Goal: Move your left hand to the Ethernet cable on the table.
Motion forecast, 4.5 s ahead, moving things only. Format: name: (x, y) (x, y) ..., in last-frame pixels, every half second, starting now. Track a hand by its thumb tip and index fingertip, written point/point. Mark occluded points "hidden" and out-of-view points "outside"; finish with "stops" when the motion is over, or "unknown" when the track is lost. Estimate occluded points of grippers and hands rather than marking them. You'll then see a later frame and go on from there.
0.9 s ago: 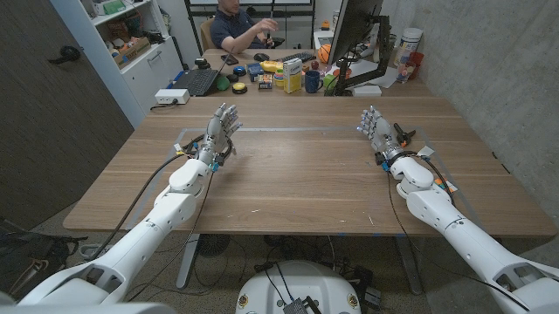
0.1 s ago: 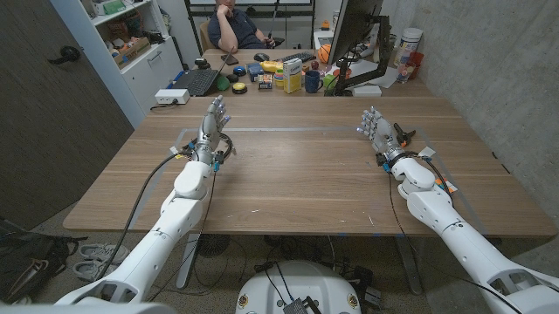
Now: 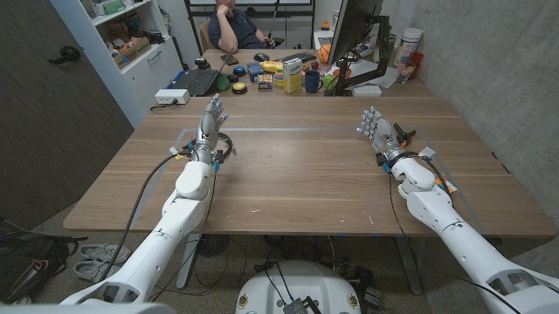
left robot hand: (218, 106)/(218, 94) (198, 90)/(192, 84) (197, 78)/(180, 68) (204, 85)/(187, 72) (211, 93)/(194, 75) (218, 100)/(201, 78) (219, 110)/(205, 91) (220, 119)/(210, 104) (220, 127)/(212, 115) (218, 131)/(212, 121)

